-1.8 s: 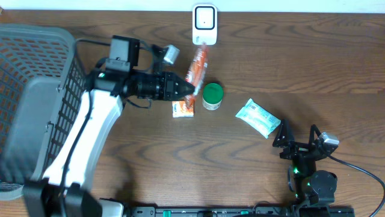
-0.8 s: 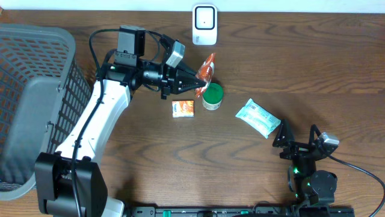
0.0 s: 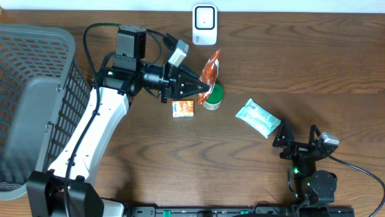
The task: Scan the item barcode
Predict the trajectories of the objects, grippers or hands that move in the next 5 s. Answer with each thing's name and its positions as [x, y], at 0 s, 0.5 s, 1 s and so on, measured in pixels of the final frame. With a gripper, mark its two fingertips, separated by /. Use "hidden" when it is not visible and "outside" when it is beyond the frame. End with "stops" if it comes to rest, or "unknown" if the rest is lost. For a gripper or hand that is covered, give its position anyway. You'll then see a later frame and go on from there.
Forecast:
red candy bar: [209, 77] [208, 76] [208, 75] [208, 73] [203, 112] [203, 113] [203, 111] [192, 114] [178, 119] [177, 126] [177, 127]
robot's left gripper: [209, 86]/[209, 87] [207, 89]/[207, 89] [207, 88]/[207, 88] [206, 86]/[207, 87] [200, 123]/[200, 123] [202, 122]/[202, 122] [203, 118]/[203, 119] [187, 124]/[188, 124] [166, 121]/[167, 121] [178, 119]/[190, 117] [160, 138]/[181, 131]

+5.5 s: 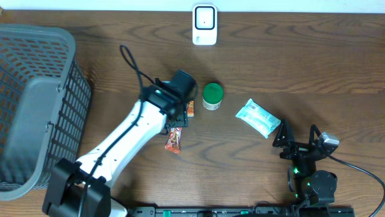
red candy bar: [177, 127] [177, 127] [178, 127] [179, 127] [179, 127] [174, 128] [169, 129] [166, 130] [164, 131] [178, 117] [197, 97]
robot's left gripper: [151, 119]/[176, 118] [151, 122]/[174, 125] [153, 114]/[177, 116] [168, 117]/[191, 118] [169, 122]/[190, 125] [165, 124]/[185, 123] [161, 129]/[176, 129] [157, 134]/[180, 131] [166, 139]/[175, 138] [166, 144]/[167, 144] [192, 117]/[193, 117]

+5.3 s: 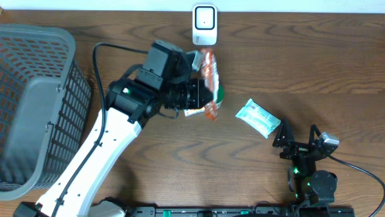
red candy bar: [210, 83] [225, 73] [224, 69] [219, 58] [206, 39] [192, 20] [190, 17] [198, 17] [201, 23] [202, 31] [204, 35]
robot's left gripper: [212, 95]/[213, 95] [233, 89]/[233, 90] [226, 78]/[226, 79] [225, 65]/[224, 67] [224, 64]/[224, 66] [196, 28]/[197, 29] [190, 25]/[190, 25] [199, 22]/[200, 22] [205, 33]/[206, 33] [204, 36]/[205, 36] [203, 50]/[203, 50]

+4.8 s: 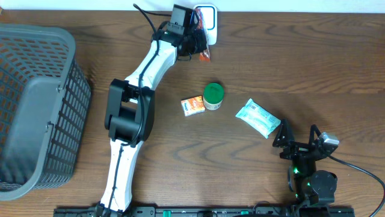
red candy bar: [202, 35] [206, 36] [209, 37] [207, 33] [206, 31] hidden [242, 39] [264, 53] [265, 68] [277, 84] [288, 99]
robot's left gripper: [203, 44]/[204, 44] [203, 45]/[204, 45] [201, 41]/[201, 41] [182, 36]/[183, 37] [188, 40]/[189, 40] [182, 38]/[183, 39] [225, 46]/[226, 47] [256, 62]/[257, 62] [260, 79]/[261, 79] [282, 104]/[286, 107] [256, 79]/[274, 93]
robot's right gripper: [284, 119]/[310, 125] [284, 119]/[310, 125] [284, 119]/[310, 125] [284, 119]/[310, 125] [284, 119]/[310, 125] [284, 119]/[310, 125] [284, 119]/[310, 125] [282, 120]/[314, 123] [280, 119]/[312, 120] [285, 120]/[318, 121] [285, 119]/[316, 121]

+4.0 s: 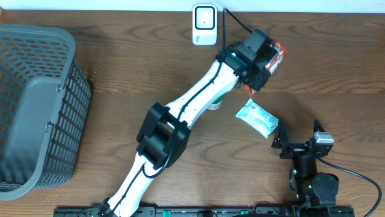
red candy bar: [265, 68] [277, 84] [288, 99] [295, 108] [295, 108] [295, 108] [295, 109] [312, 114] [350, 128] [358, 127] [362, 126]
robot's left gripper: [260, 79]/[261, 79] [282, 104]/[286, 107] [256, 79]/[274, 93] [199, 29]/[224, 39] [183, 44]/[207, 52] [152, 48]/[178, 52] [152, 52]/[177, 56] [151, 55]/[177, 59] [151, 55]/[177, 59] [151, 53]/[177, 57] [138, 35]/[166, 38]
robot's right gripper: [280, 119]/[312, 120] [285, 120]/[318, 121] [285, 119]/[316, 121] [303, 100]/[325, 115] [266, 74]/[288, 84] [287, 93]/[305, 117] [287, 106]/[297, 120] [303, 112]/[303, 112] [357, 130]/[357, 130] [371, 110]/[374, 138] [304, 74]/[320, 96]

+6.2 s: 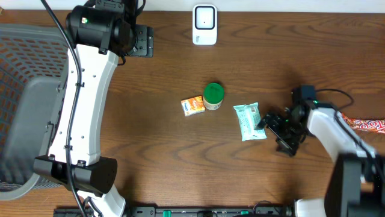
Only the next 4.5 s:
light blue wipes packet: [250, 122] [250, 122] [250, 122] [248, 117] [245, 116] [247, 117] [246, 127] [244, 134] stops
robot's left gripper: [114, 44]/[144, 45] [114, 44]/[144, 45] [114, 45]/[144, 45] [114, 47]/[144, 46] [114, 50]/[143, 50] [114, 49]/[143, 49] [114, 47]/[144, 46] [106, 25]/[138, 20] [90, 29]/[126, 23] [91, 35]/[126, 29]
robot's right gripper: [256, 128]/[276, 148] [254, 138]/[270, 161] [251, 127]/[258, 153] [248, 120]/[252, 139] [251, 129]/[251, 129] [258, 126]/[258, 126] [256, 129]/[256, 129] [254, 130]/[254, 130] [249, 129]/[257, 131] [249, 130]/[264, 145]

